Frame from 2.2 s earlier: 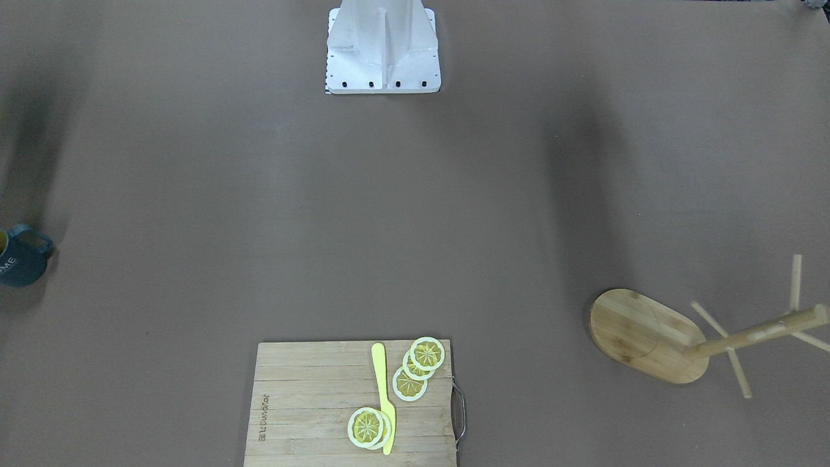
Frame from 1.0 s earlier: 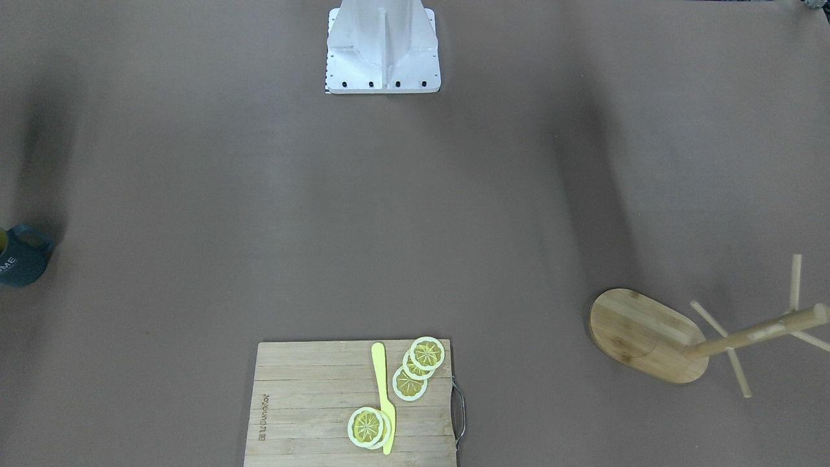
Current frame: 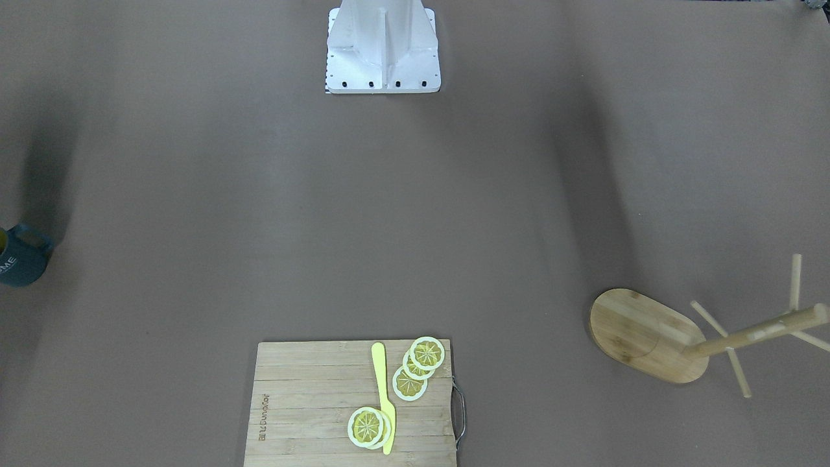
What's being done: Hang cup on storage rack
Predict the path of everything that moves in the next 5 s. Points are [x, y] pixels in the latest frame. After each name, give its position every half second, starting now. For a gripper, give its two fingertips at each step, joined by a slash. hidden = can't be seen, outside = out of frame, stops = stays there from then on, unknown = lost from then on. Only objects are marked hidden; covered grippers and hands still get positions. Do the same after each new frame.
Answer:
dark blue mug: [18, 257] [18, 257] [25, 256] [123, 245] [220, 233] [322, 212] [406, 192] [414, 197] stops
robot's left gripper: outside outside outside outside outside outside outside [824, 175]/[779, 156] [679, 212]/[641, 187] [509, 202]/[486, 180] [453, 186]/[431, 164]
robot's right gripper: outside outside [0, 261]/outside [3, 264]/[0, 264] [160, 249]/[158, 249] [320, 195]/[317, 195] [385, 192]/[383, 192] [392, 195]/[388, 195] [398, 180]/[373, 178] [292, 197]/[264, 196] [169, 228]/[137, 231]

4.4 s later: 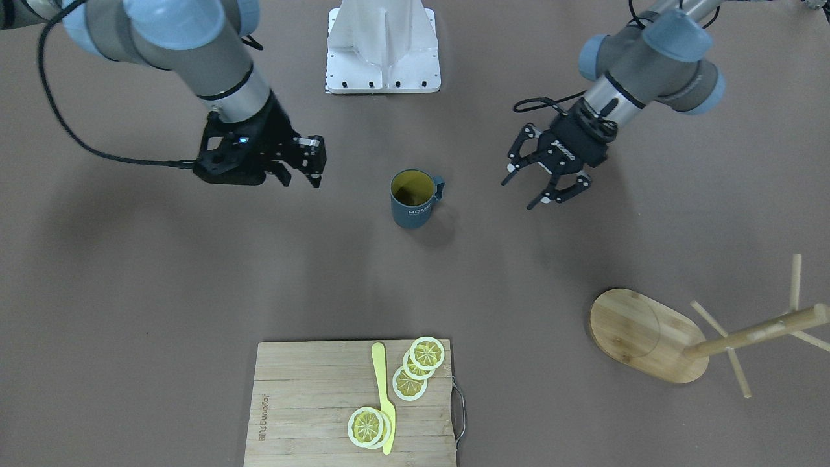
dark blue mug: [414, 198] [414, 198] [414, 198] [414, 198] [415, 198] [416, 198] [417, 194] [418, 176] [438, 175] [507, 217] [576, 260]
robot's left gripper: [529, 207]/[505, 185] [457, 187]/[435, 165] [445, 185]/[424, 164] [448, 189]/[426, 169] [452, 197]/[433, 181] [448, 201]/[435, 189] [443, 205]/[432, 194] [430, 196]/[429, 195] [452, 204]/[451, 202] [555, 248]/[554, 247] [589, 255]/[588, 255]
robot's right gripper: [317, 188]/[289, 187] [180, 227]/[148, 229] [153, 231]/[120, 233] [151, 233]/[118, 234] [152, 234]/[119, 235] stops

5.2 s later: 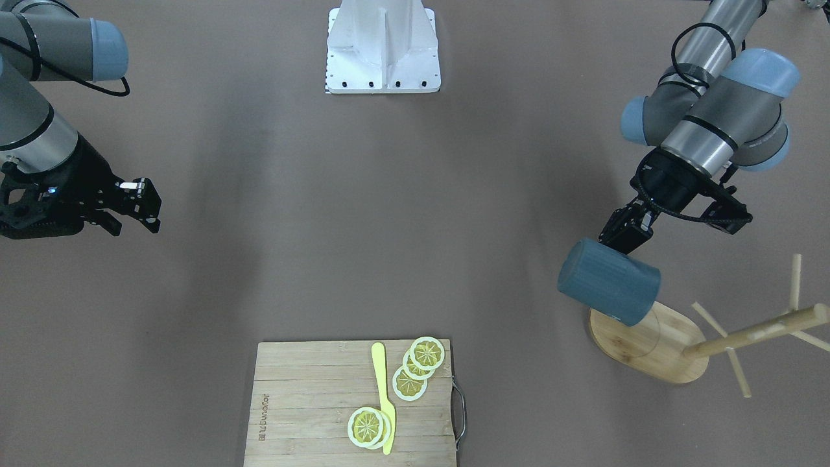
dark blue mug: [610, 280] [656, 297] [702, 314] [729, 324] [739, 330] [742, 335] [740, 340] stops
robot's left gripper: [587, 269]/[588, 269] [630, 297]/[632, 298] [662, 306]/[665, 307] [670, 314]/[673, 315] [682, 320]/[686, 321] [687, 322]/[690, 323] [674, 317]/[693, 324] [656, 277]/[717, 299] [663, 245]/[727, 263] [676, 238]/[718, 243] [757, 226]/[743, 221]
robot's right gripper: [158, 231]/[122, 233] [164, 231]/[128, 235] [169, 232]/[132, 236] [170, 232]/[133, 236] [174, 232]/[138, 236] [177, 232]/[140, 236] [178, 231]/[141, 235] [180, 231]/[142, 235] [180, 231]/[141, 235] [168, 237]/[120, 241] [134, 247]/[71, 249]

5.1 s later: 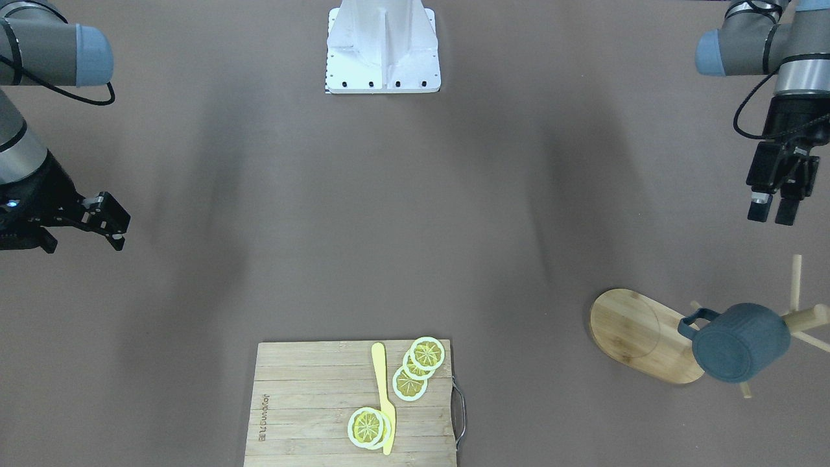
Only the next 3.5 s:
robot's left gripper: [780, 225]/[756, 221] outside/[823, 223] outside outside outside/[807, 194] outside/[798, 179] outside/[802, 176] outside/[807, 179]
robot's right gripper: [122, 248]/[59, 251] [43, 249]/outside outside outside outside outside outside outside

